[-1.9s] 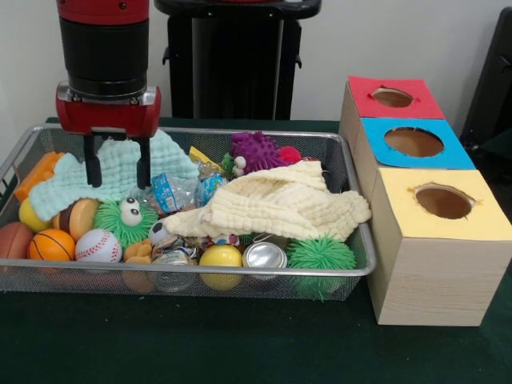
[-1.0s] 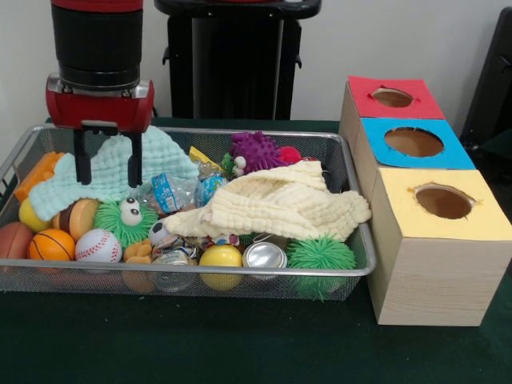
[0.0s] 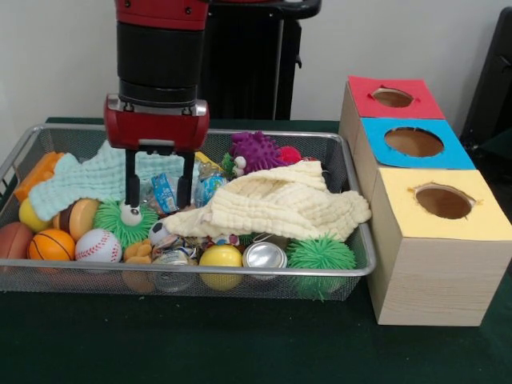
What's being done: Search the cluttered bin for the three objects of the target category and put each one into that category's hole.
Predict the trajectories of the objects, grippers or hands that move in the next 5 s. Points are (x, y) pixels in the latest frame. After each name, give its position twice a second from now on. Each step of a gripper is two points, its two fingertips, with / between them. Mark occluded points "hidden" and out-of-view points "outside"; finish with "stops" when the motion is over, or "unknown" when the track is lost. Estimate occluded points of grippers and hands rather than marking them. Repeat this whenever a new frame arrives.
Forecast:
gripper: (172, 208)/(135, 207) (168, 204)/(134, 203) (159, 202)/(125, 201) (156, 202)/(121, 201) (170, 215)/(137, 215) (185, 233)/(154, 234) (181, 234)/(150, 235) (165, 234)/(134, 234) (144, 237)/(112, 236) (138, 258)/(106, 257) (142, 265)/(109, 265)

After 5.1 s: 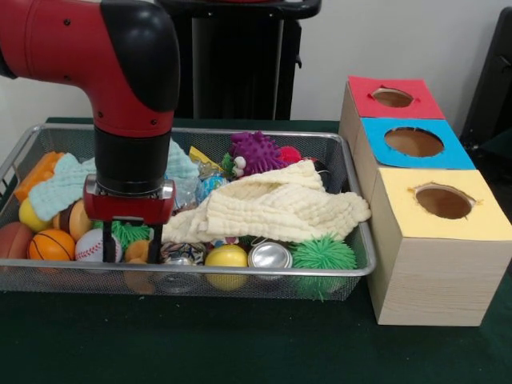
gripper: (143, 265)/(111, 265) (148, 264)/(115, 264) (149, 266)/(116, 265) (146, 280)/(113, 280) (145, 286)/(113, 285) (145, 285)/(113, 284) (145, 284)/(113, 283) (145, 283)/(113, 283) (145, 283)/(113, 283) (130, 283)/(129, 283) (129, 283)/(128, 283)

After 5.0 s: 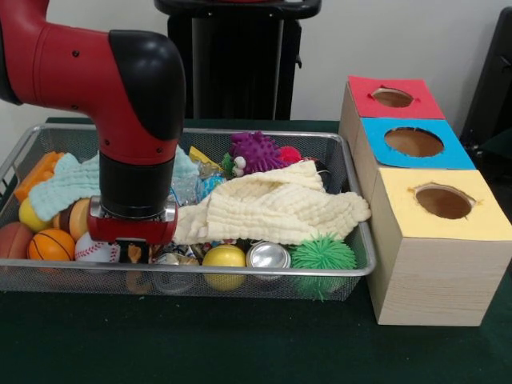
small brown plush animal: (137, 266) (134, 251) (124, 227) (122, 214) (127, 205) (126, 199) (127, 185) (121, 168) (129, 157) (158, 152) (190, 151)
gripper: (129, 283)/(128, 283) (126, 265)/(124, 265) (112, 242)/(111, 242) (110, 229)/(108, 229) (115, 220)/(113, 220) (113, 214)/(112, 214) (113, 198)/(112, 198) (105, 183)/(104, 183) (115, 171)/(114, 170) (145, 168)/(144, 167) (184, 165)/(183, 165)

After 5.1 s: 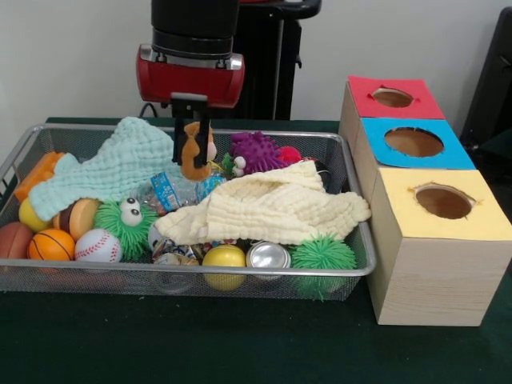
small brown plush animal: (196, 150) (207, 146) (219, 137) (242, 126) (266, 122) (292, 114) (310, 84) (311, 65) (330, 63) (350, 68) (358, 72)
gripper: (186, 165)/(185, 165) (195, 163)/(193, 163) (207, 149)/(206, 149) (234, 139)/(232, 139) (257, 137)/(255, 136) (284, 132)/(283, 132) (304, 94)/(303, 94) (300, 74)/(299, 74) (323, 76)/(322, 76) (346, 82)/(345, 82) (352, 86)/(351, 86)

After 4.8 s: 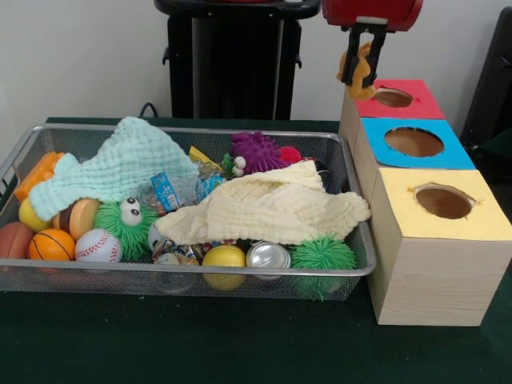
small brown plush animal: (358, 71) (358, 73) (364, 74) (371, 78) (374, 80) (365, 76) (348, 68) (341, 62) (352, 56) (366, 51) (371, 51)
gripper: (352, 86)/(351, 86) (353, 85)/(352, 85) (358, 88)/(357, 88) (368, 92)/(367, 92) (368, 93)/(368, 93) (354, 84)/(354, 84) (336, 75)/(335, 75) (333, 70)/(333, 70) (353, 64)/(352, 63) (366, 60)/(365, 60) (366, 62)/(365, 62)

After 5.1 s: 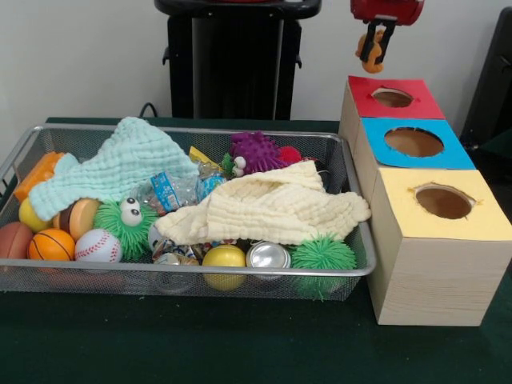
small brown plush animal: (371, 51) (369, 54) (371, 56) (377, 57) (382, 56) (392, 54) (396, 56) (391, 58) stops
gripper: (366, 61)/(366, 61) (362, 65)/(362, 65) (367, 66)/(366, 66) (372, 67)/(371, 67) (377, 64)/(376, 63) (387, 61)/(386, 61) (392, 66)/(391, 66) (384, 69)/(384, 68) stops

